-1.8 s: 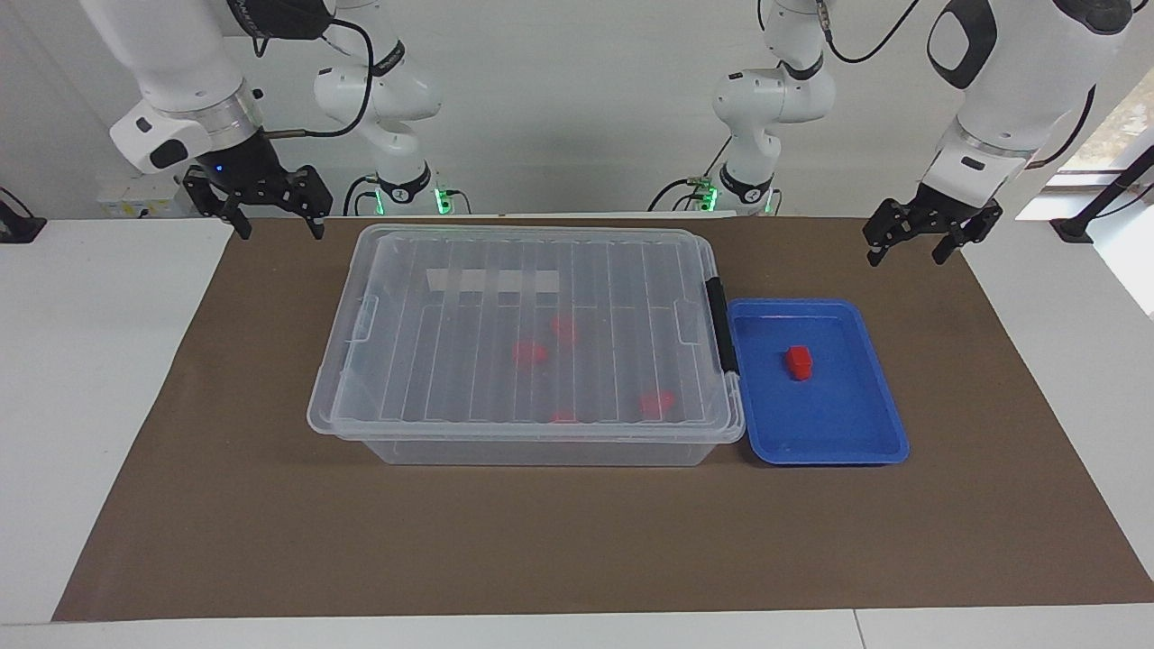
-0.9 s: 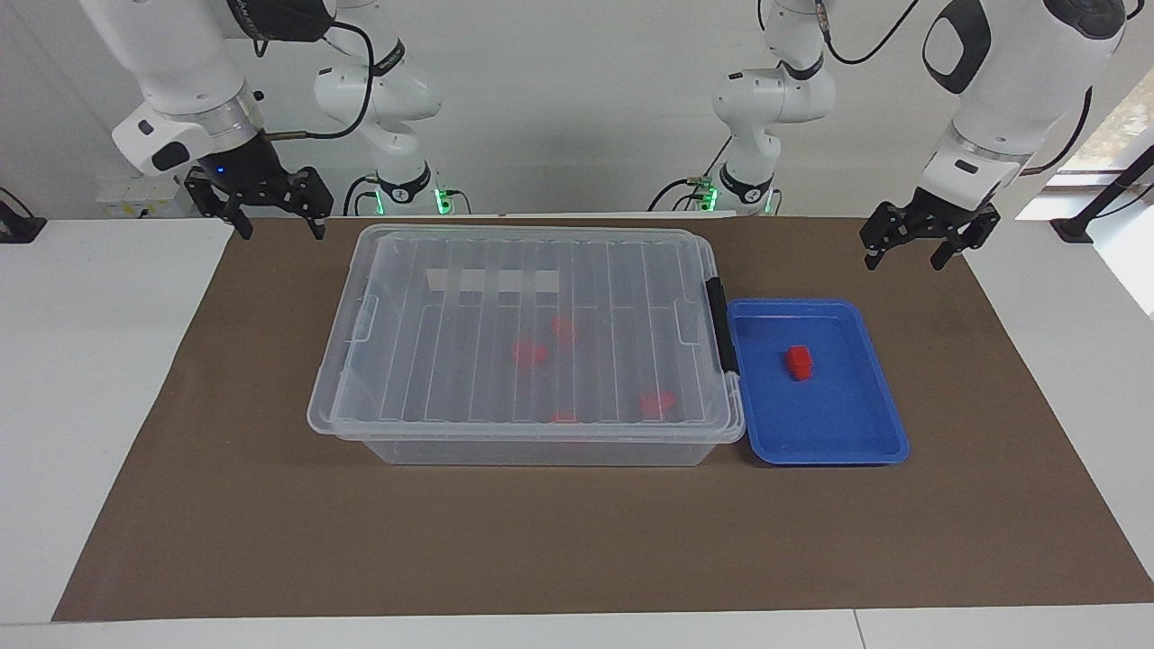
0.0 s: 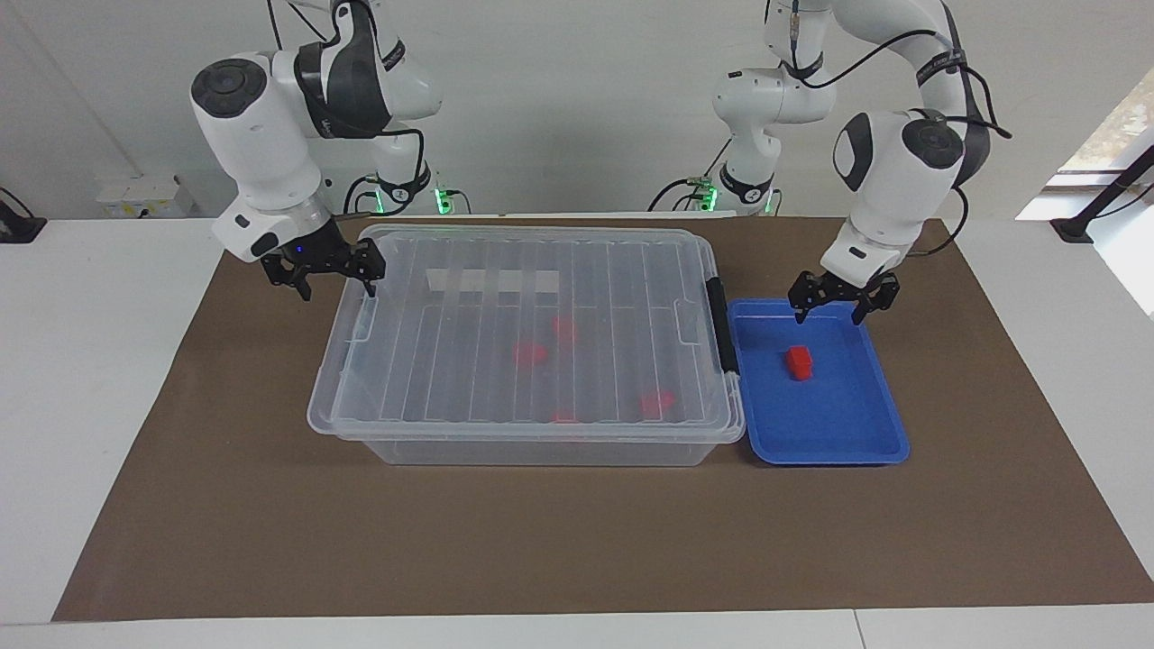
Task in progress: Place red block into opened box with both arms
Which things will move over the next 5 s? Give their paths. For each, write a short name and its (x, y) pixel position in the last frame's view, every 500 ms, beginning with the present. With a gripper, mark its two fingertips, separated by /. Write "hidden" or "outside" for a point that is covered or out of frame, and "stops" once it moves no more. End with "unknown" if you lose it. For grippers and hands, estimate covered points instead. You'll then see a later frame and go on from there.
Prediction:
red block: (799, 362) (799, 362) (799, 362) (801, 363) (803, 359) (826, 321) (796, 289) (753, 279) (694, 304) (644, 332) (643, 339)
clear plastic lid: (521, 328) (521, 328) (521, 328) (516, 328) (497, 328) (470, 327) (440, 326) (424, 325) (399, 324) (379, 323) (379, 323)
robot's left gripper: (806, 319)/(858, 319) (783, 348)/(831, 347) (779, 362)/(825, 360) (790, 364)/(822, 362) (788, 365)/(804, 364) (814, 322)/(832, 320) (795, 286)/(815, 285) (704, 276)/(724, 275) (642, 312)/(660, 311) (633, 337)/(650, 335) (624, 340)/(651, 337)
robot's right gripper: (309, 295)/(369, 291) (311, 311)/(369, 308) (304, 312)/(360, 310) (291, 314)/(347, 310) (269, 314)/(325, 311) (251, 314)/(308, 310) (221, 313)/(279, 307) (195, 312)/(254, 304) (175, 310)/(235, 300) (167, 308)/(227, 298) (181, 304)/(243, 294)

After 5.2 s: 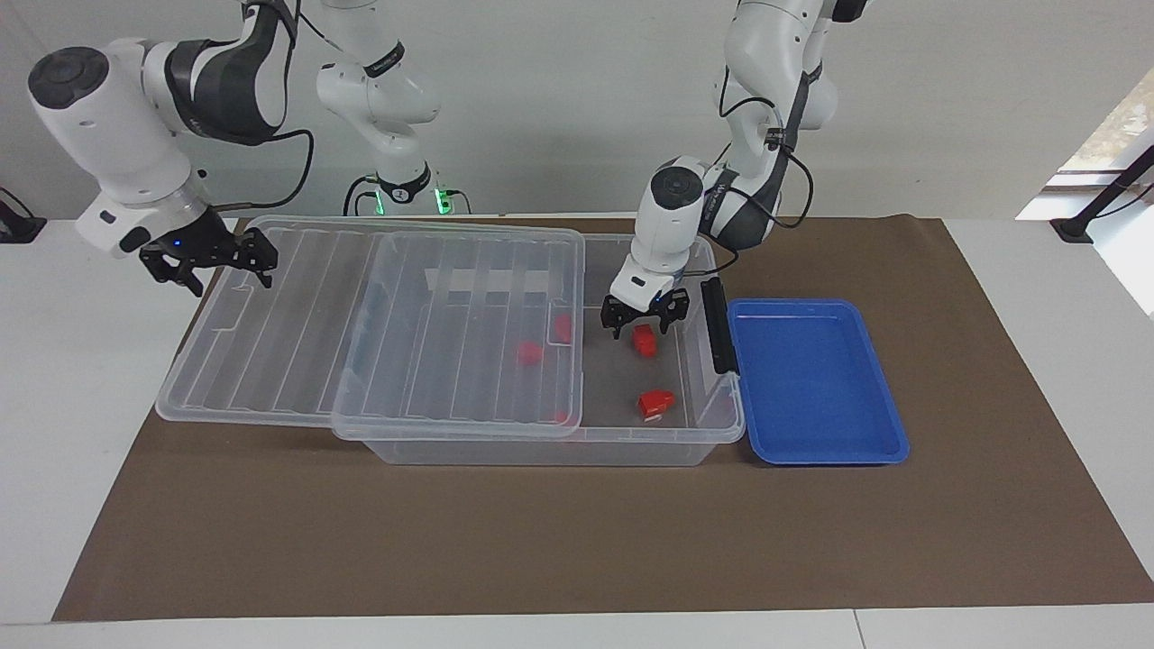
clear plastic lid: (379, 323) (379, 323) (379, 323) (379, 323) (379, 323) (379, 323) (379, 323) (379, 323) (379, 323) (389, 323) (442, 326)
robot's left gripper: (619, 339)/(660, 334) (629, 309)/(677, 303) (706, 286)/(758, 279) (796, 272)/(853, 266) (846, 249)/(907, 244) (842, 248)/(902, 244) (842, 248)/(902, 244) (866, 240)/(926, 237) stops
robot's right gripper: (200, 291)/(264, 283) (221, 252)/(290, 248) (243, 251)/(310, 248) (242, 250)/(309, 247) (242, 249)/(310, 246) (241, 249)/(309, 247) (162, 272)/(206, 269) (144, 315)/(144, 315) (180, 330)/(181, 330) (210, 337)/(210, 336) (249, 341)/(249, 341)

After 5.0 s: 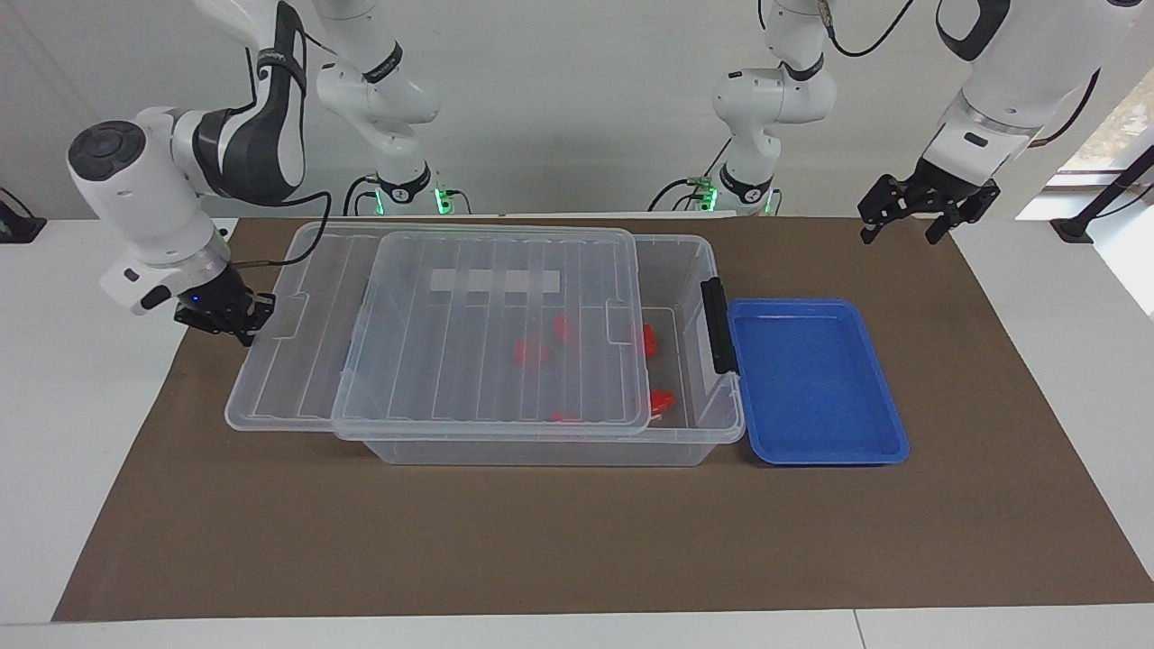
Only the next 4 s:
clear plastic lid: (442, 326) (484, 326) (500, 326) (513, 326) (523, 326) (530, 328) (539, 332) stops
robot's right gripper: (248, 341)/(249, 341) (290, 341)/(291, 341) (310, 341)/(311, 341) (316, 339)/(317, 339) (331, 338)/(331, 338) (317, 335)/(338, 335) (263, 269)/(330, 271) (258, 243)/(325, 246) (251, 242)/(319, 245)

